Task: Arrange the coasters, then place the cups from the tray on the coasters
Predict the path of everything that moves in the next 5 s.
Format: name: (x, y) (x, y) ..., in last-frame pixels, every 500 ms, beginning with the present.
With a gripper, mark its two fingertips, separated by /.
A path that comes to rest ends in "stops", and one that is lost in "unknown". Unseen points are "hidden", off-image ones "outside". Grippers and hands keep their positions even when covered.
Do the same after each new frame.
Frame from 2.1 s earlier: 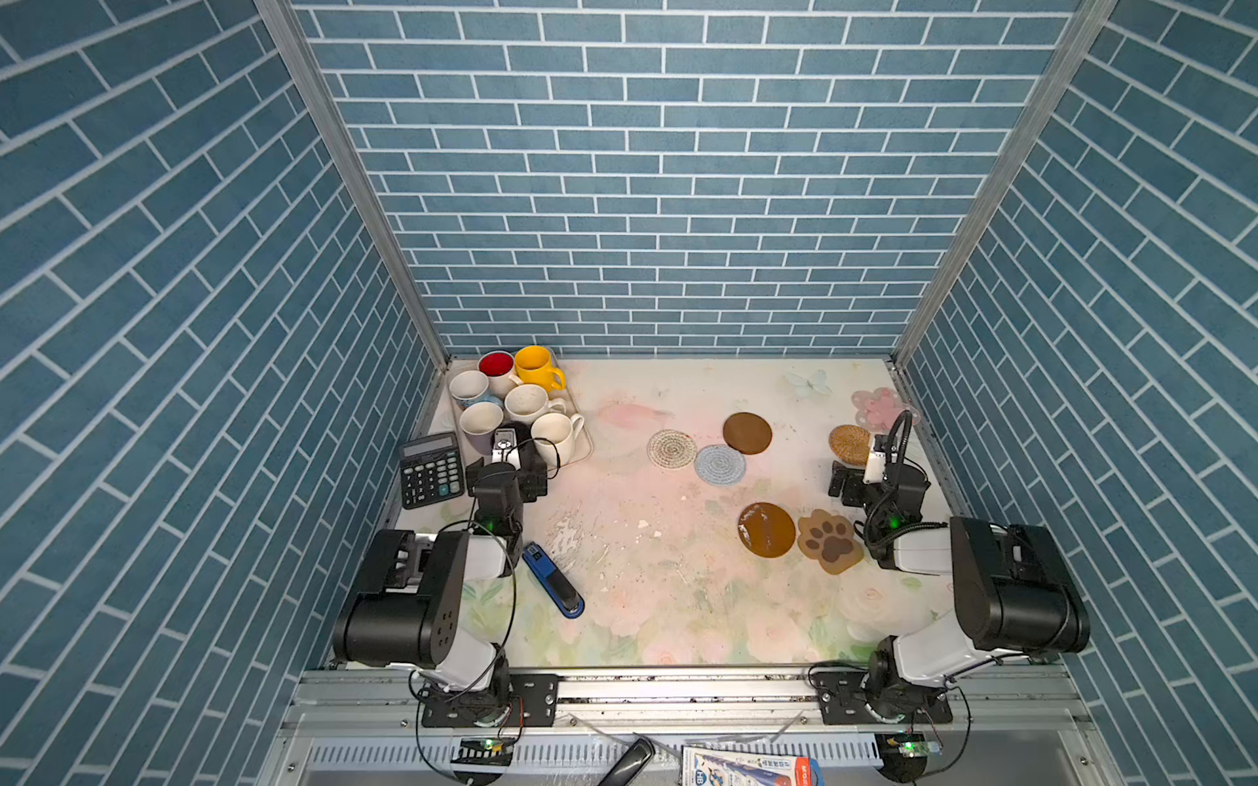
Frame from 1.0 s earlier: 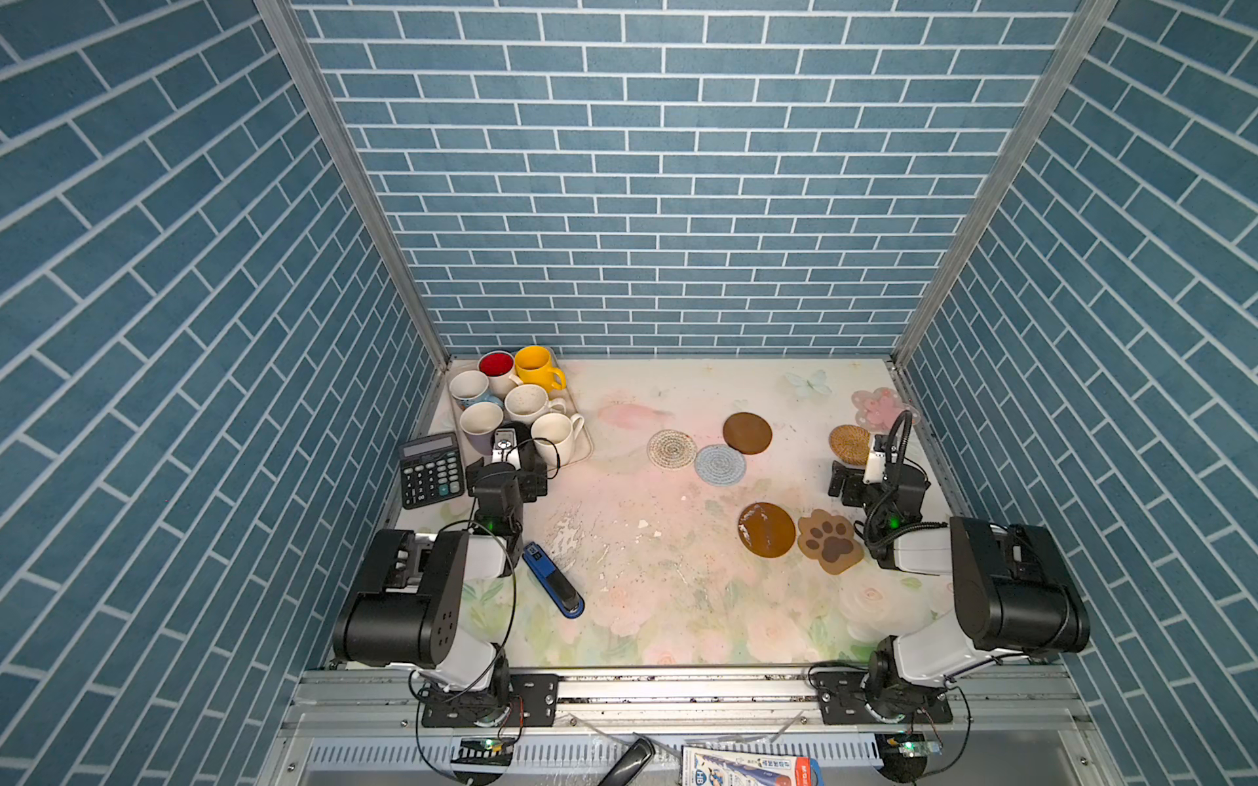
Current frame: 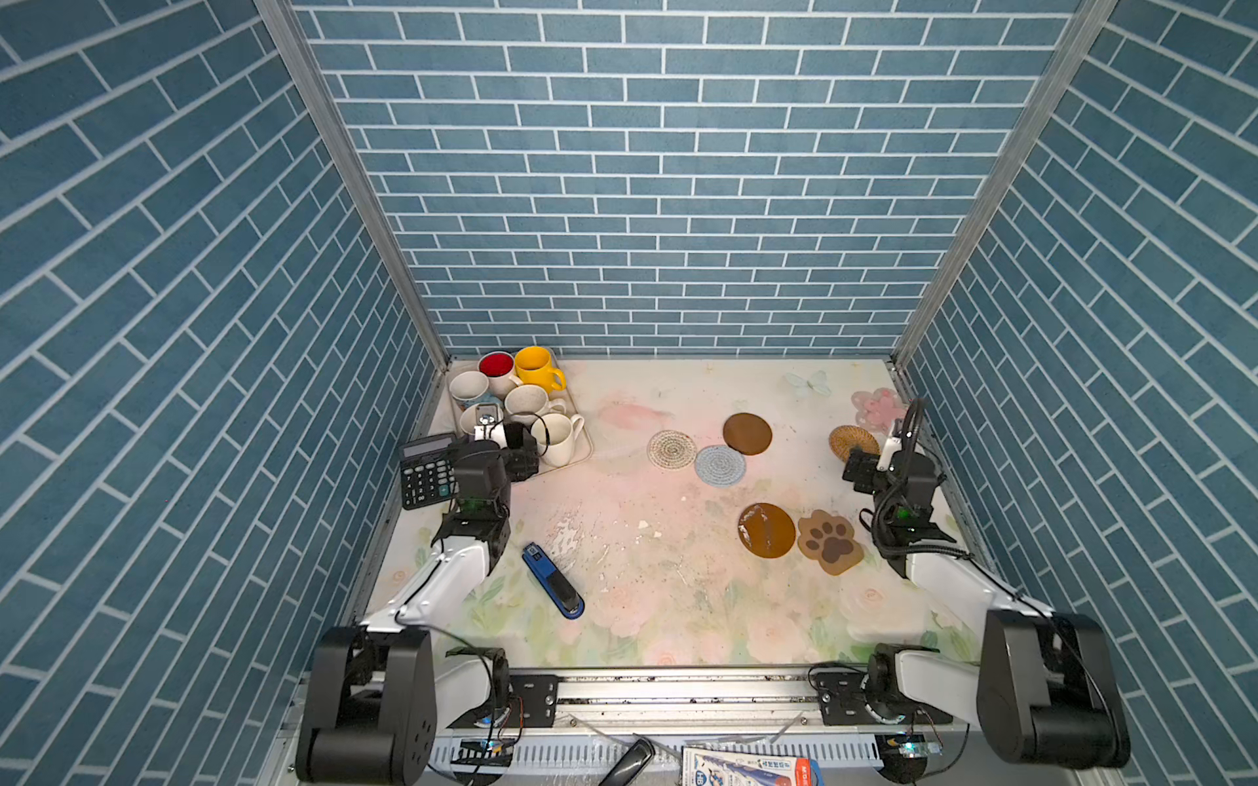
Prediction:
multicolored woven coaster: (672, 448) (672, 448) (672, 448) (672, 448) (672, 448) (672, 448) (676, 440) (678, 428) (677, 419) (676, 409) (673, 409)
robot's left gripper: (471, 435)/(524, 431) (498, 421)/(558, 424) (598, 440)/(647, 457) (669, 429)/(683, 434) (679, 438)/(680, 438) (674, 442)/(675, 443) (685, 433)/(686, 434) (678, 413)/(679, 413) (667, 405)/(668, 405) (696, 390)/(697, 390) (677, 401)/(678, 401)
robot's right gripper: (857, 446)/(908, 456) (872, 442)/(922, 458) (825, 474)/(864, 486) (803, 467)/(841, 476) (798, 479)/(835, 487) (796, 470)/(833, 480) (793, 471)/(830, 480) (788, 472)/(825, 480) (783, 476)/(820, 484) (780, 471)/(817, 478) (776, 469)/(813, 476)

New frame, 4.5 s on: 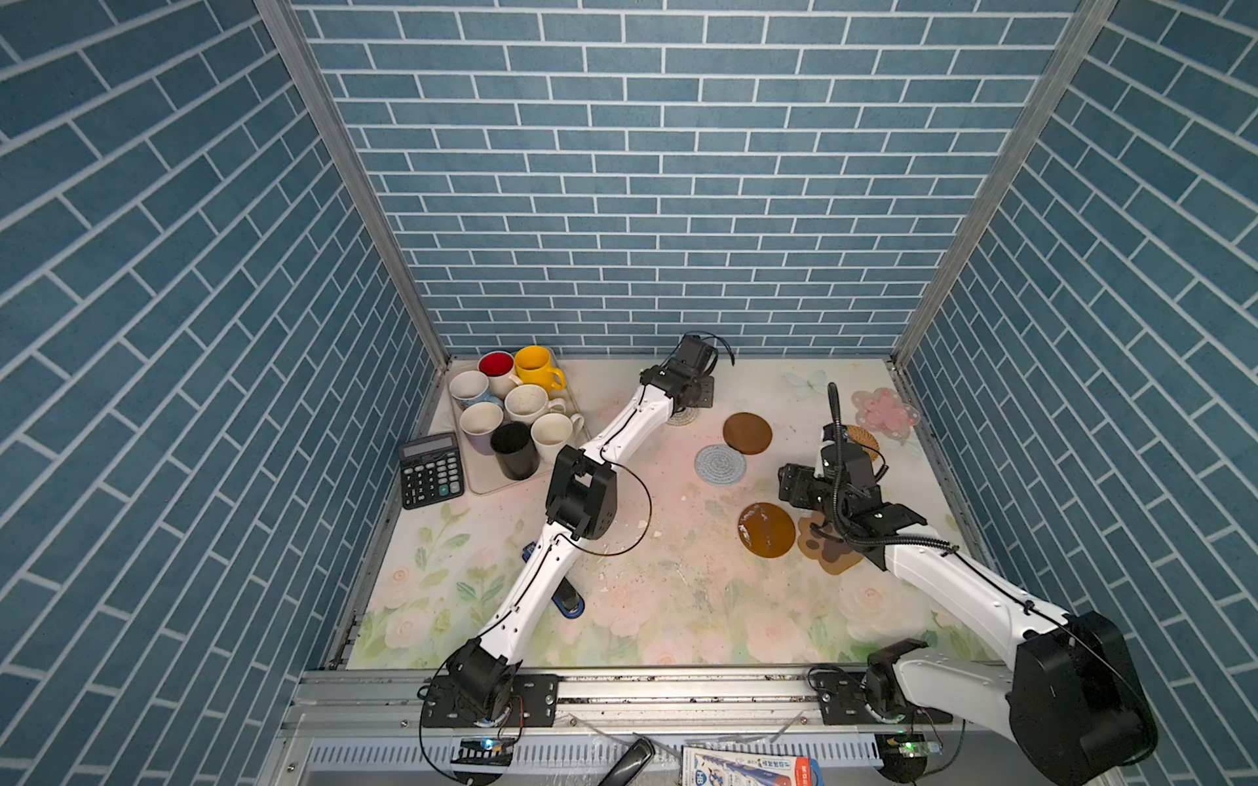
light blue coaster: (719, 464) (719, 464) (719, 464) (719, 464) (719, 464) (719, 464) (719, 464) (715, 456) (714, 438) (715, 418) (715, 410)
robot's left gripper: (696, 390)/(697, 390) (677, 401)/(678, 401) (663, 406)/(663, 406) (648, 402)/(668, 402) (628, 377)/(670, 377) (602, 431)/(649, 429) (590, 411)/(640, 410) (591, 411)/(640, 411) stops
robot's right gripper: (780, 472)/(817, 478) (776, 469)/(813, 476) (767, 465)/(805, 470) (760, 454)/(796, 457) (760, 453)/(761, 453) (735, 453)/(736, 453) (723, 468)/(724, 468) (713, 459)/(714, 459) (710, 433)/(711, 433) (712, 413)/(713, 413) (711, 407)/(712, 407)

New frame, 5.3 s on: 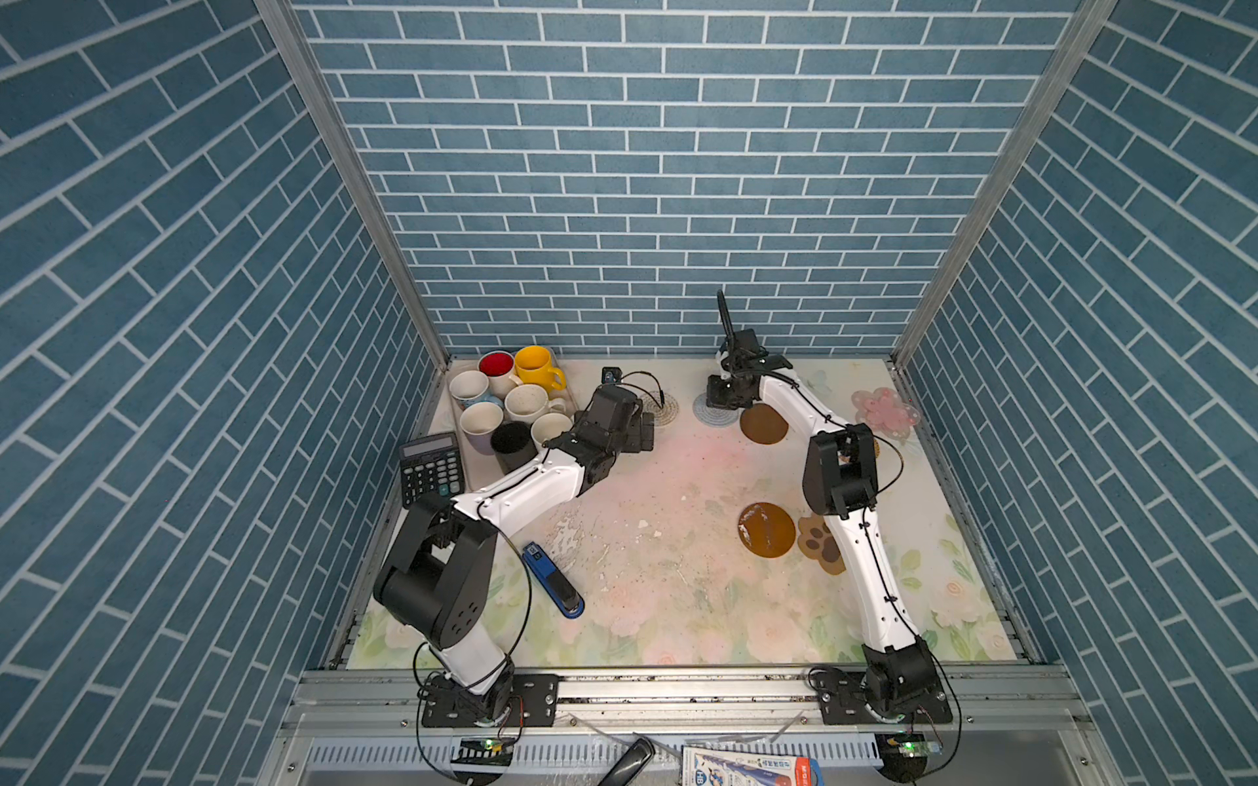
glossy amber round coaster: (767, 529) (767, 529) (767, 529) (767, 529) (767, 529) (767, 529) (767, 529) (750, 522) (730, 514) (710, 500) (688, 488)
robot's left gripper: (598, 418)/(645, 420) (598, 428)/(647, 428) (650, 475)/(701, 484) (654, 489)/(705, 497) (652, 496)/(703, 504) (651, 500)/(702, 508) (653, 501)/(704, 510) (653, 502)/(703, 511) (657, 513)/(699, 519) (645, 524)/(683, 524) (623, 516)/(668, 513)
robot's right gripper: (710, 401)/(711, 401) (732, 379)/(757, 383) (776, 494)/(812, 502) (782, 523)/(802, 530) (777, 529)/(794, 537) (771, 521)/(795, 533) (783, 530)/(798, 539) (773, 533)/(783, 539) (752, 531)/(760, 537) (725, 517)/(733, 522) (707, 492)/(715, 497)

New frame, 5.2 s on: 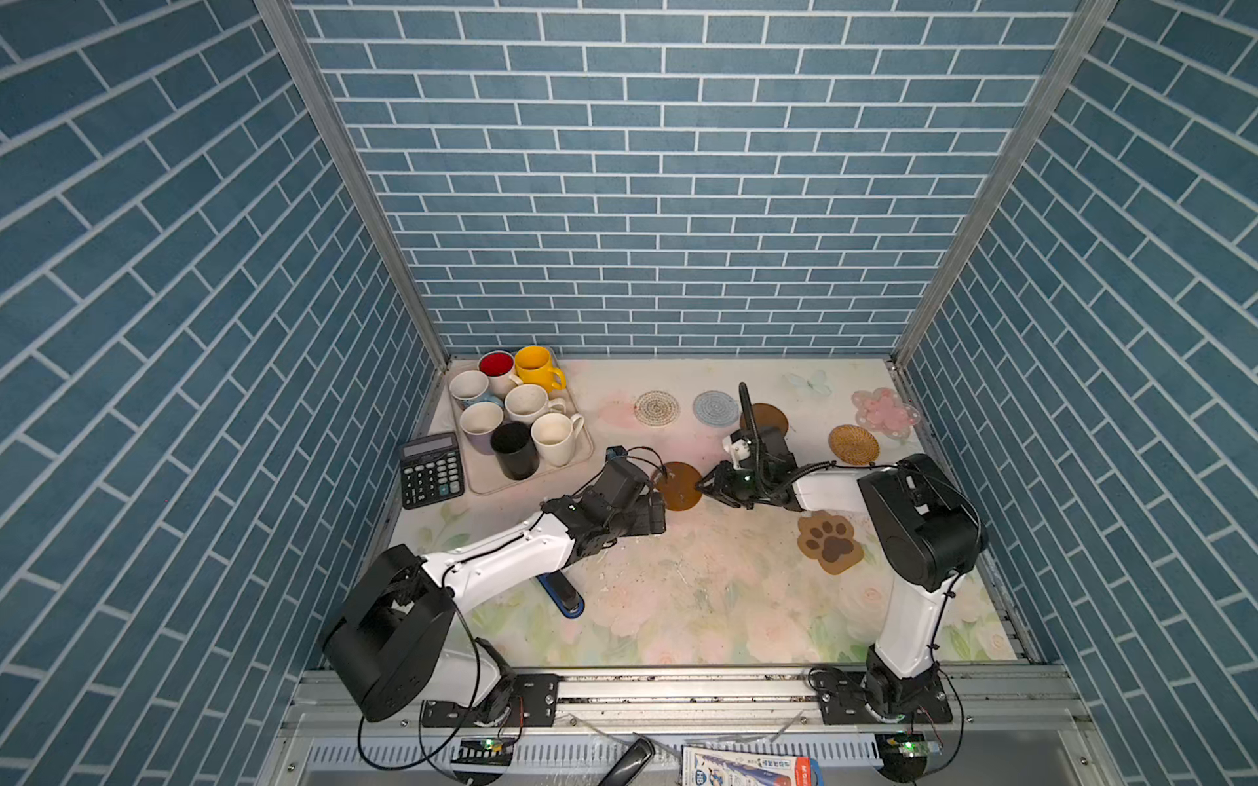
glossy amber round coaster: (678, 485) (660, 483) (660, 483) (660, 483) hidden hidden hidden hidden hidden hidden (655, 456)
robot's left gripper: (618, 512)/(663, 509) (613, 515)/(641, 512) (624, 524)/(660, 522) (637, 514)/(675, 514) (644, 507)/(682, 507) (645, 501)/(682, 500) (637, 494)/(674, 492) (632, 483)/(668, 480) (639, 475)/(675, 474) (624, 469)/(671, 467) (589, 493)/(639, 489)
robot's right gripper: (695, 488)/(703, 492) (677, 474)/(685, 479) (673, 473)/(685, 480) (706, 454)/(728, 468) (747, 461)/(780, 477) (753, 458)/(788, 474) (753, 458)/(787, 474) (753, 460)/(787, 475) (754, 461)/(789, 476) (760, 471)/(797, 487) (784, 469)/(829, 487)

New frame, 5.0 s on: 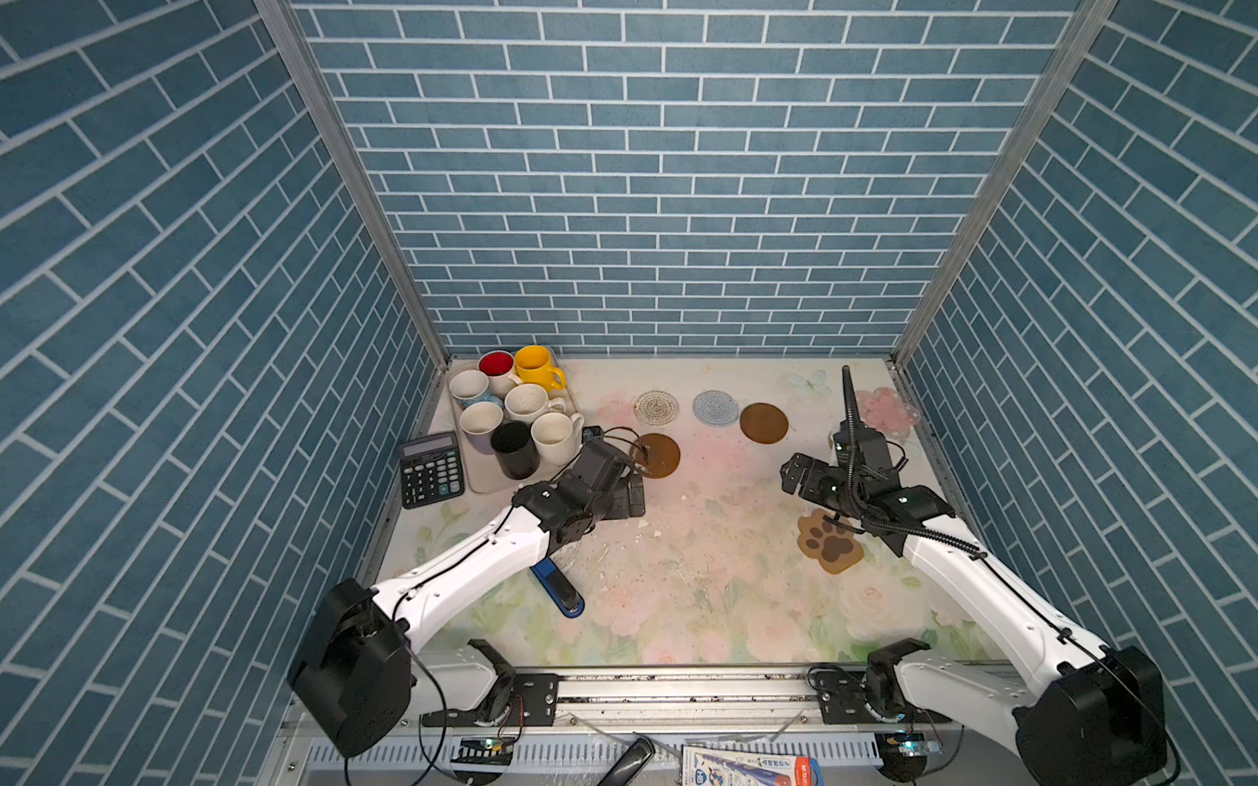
matte brown round coaster: (763, 422) (763, 422) (763, 422) (763, 422) (763, 423) (765, 424) (765, 448) (761, 454) (761, 454) (761, 454) (750, 456)
robot's left gripper: (589, 493)/(639, 489) (597, 479)/(645, 473) (626, 412)/(669, 404) (626, 407)/(670, 404) (625, 412)/(668, 409) (622, 420)/(666, 417) (618, 425)/(662, 421) (619, 436)/(663, 433) (627, 436)/(671, 436) stops
robot's right gripper: (784, 469)/(829, 487) (774, 436)/(819, 451) (769, 398)/(810, 409) (758, 397)/(796, 405) (756, 403)/(794, 410) (745, 407)/(783, 413) (743, 428)/(783, 434) (736, 437)/(778, 441) (780, 418)/(814, 434) (772, 423)/(796, 444) (763, 427)/(784, 447)

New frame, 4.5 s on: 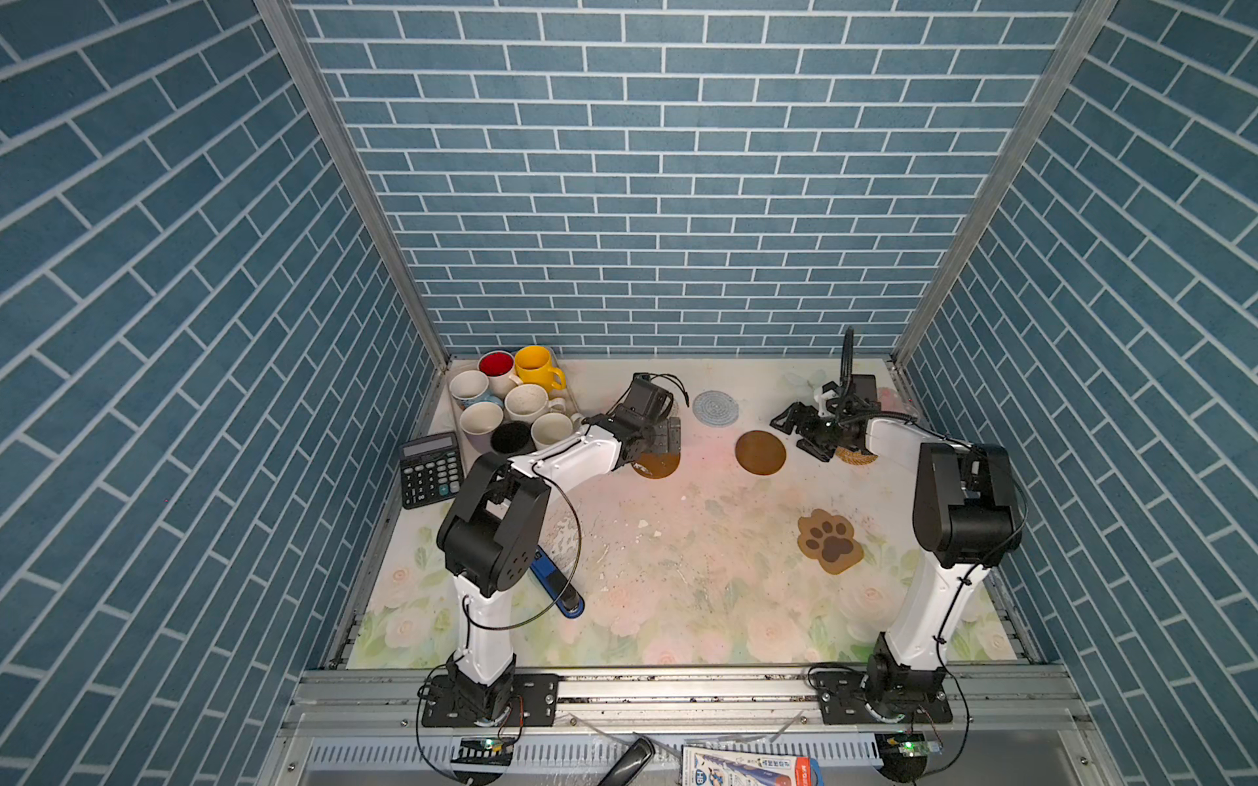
matte brown round coaster: (761, 454) (750, 456) (739, 458) (723, 460) stops
paw-shaped coaster: (830, 540) (830, 540) (830, 540) (830, 540) (830, 540) (830, 540) (830, 540) (822, 539) (803, 534) (784, 529) (765, 522)
robot's left gripper: (630, 432)/(674, 432) (632, 433)/(676, 434) (632, 433)/(676, 434) (632, 433)/(676, 434) (632, 436)/(677, 439) (673, 450)/(720, 458) (719, 469)/(767, 484) (718, 475)/(765, 490) (709, 477)/(757, 492) (700, 482)/(747, 495) (677, 488)/(725, 499)
robot's right gripper: (772, 423)/(796, 444) (763, 427)/(784, 447) (739, 435)/(761, 453) (726, 438)/(748, 456) (745, 424)/(774, 440) (800, 465)/(830, 487) (837, 506)/(865, 536) (835, 516)/(862, 547) (827, 509)/(851, 539) (791, 515)/(817, 539) (762, 510)/(790, 530)

